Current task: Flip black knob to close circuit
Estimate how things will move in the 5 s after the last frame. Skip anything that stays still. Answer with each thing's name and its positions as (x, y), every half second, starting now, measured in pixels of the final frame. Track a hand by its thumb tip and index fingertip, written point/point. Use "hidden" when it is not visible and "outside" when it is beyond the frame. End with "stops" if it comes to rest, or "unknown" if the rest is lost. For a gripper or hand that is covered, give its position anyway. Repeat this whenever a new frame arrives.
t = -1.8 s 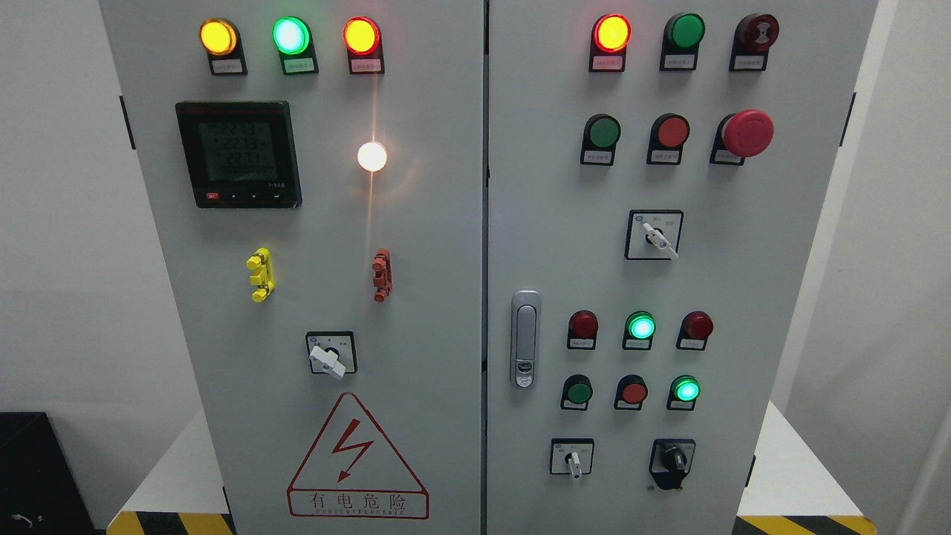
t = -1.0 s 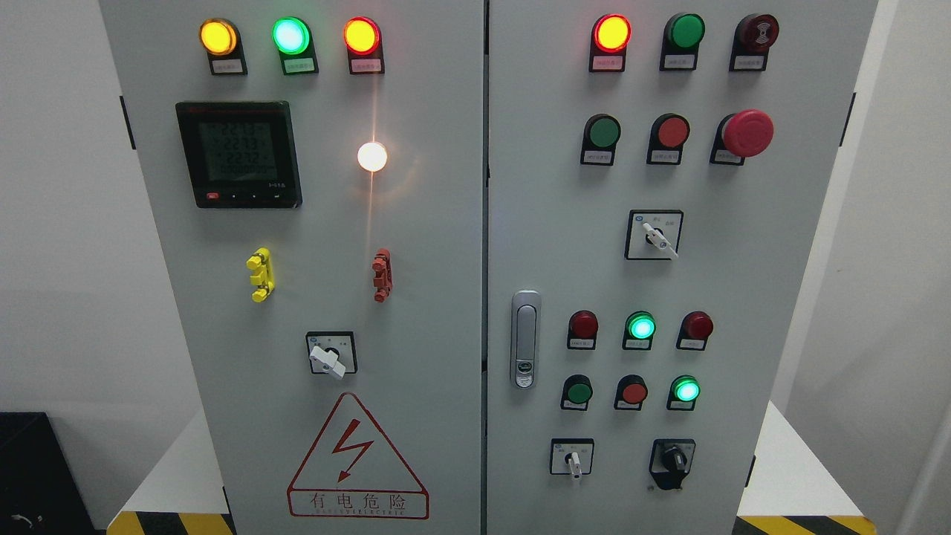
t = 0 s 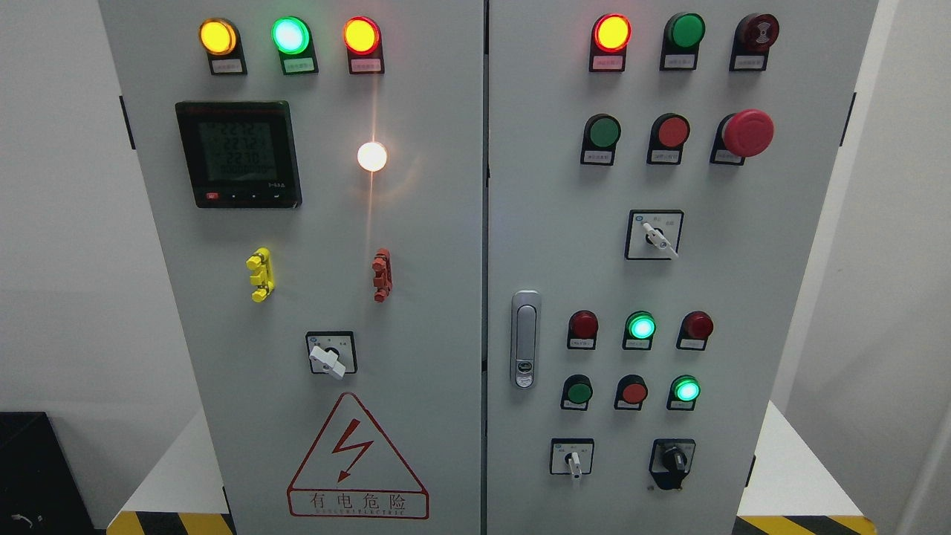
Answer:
right robot hand: outside outside outside outside outside outside outside (652, 499)/(724, 483) (650, 485)/(724, 469) (653, 480)/(727, 462) (657, 479)/(732, 460)

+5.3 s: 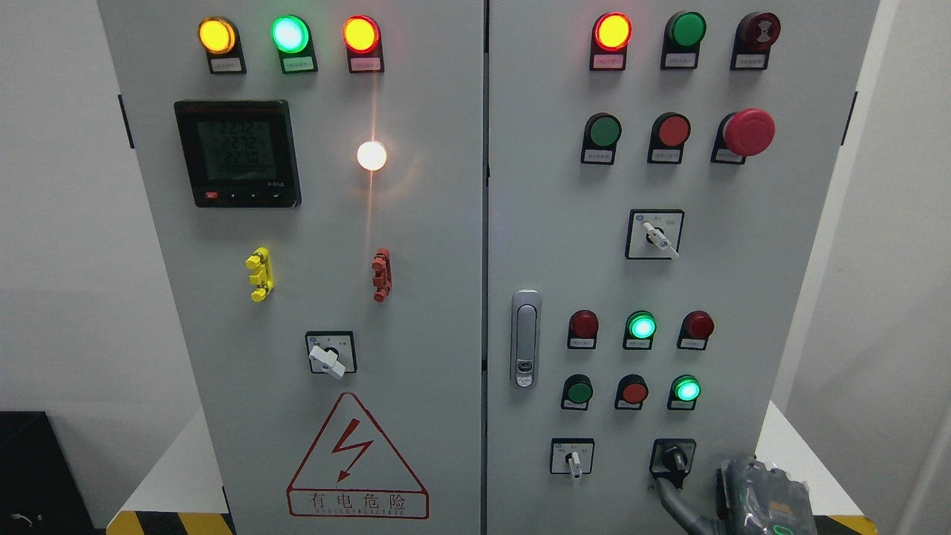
right robot hand: (660, 479)/(736, 461) (665, 479)/(740, 461) (670, 479)/(746, 461) (677, 480)/(751, 461) (681, 481)/(755, 462) (681, 481)/(754, 460) (670, 477)/(746, 457) (666, 486)/(742, 473) (668, 505)/(744, 500) (695, 517)/(765, 531) (712, 523)/(776, 534)

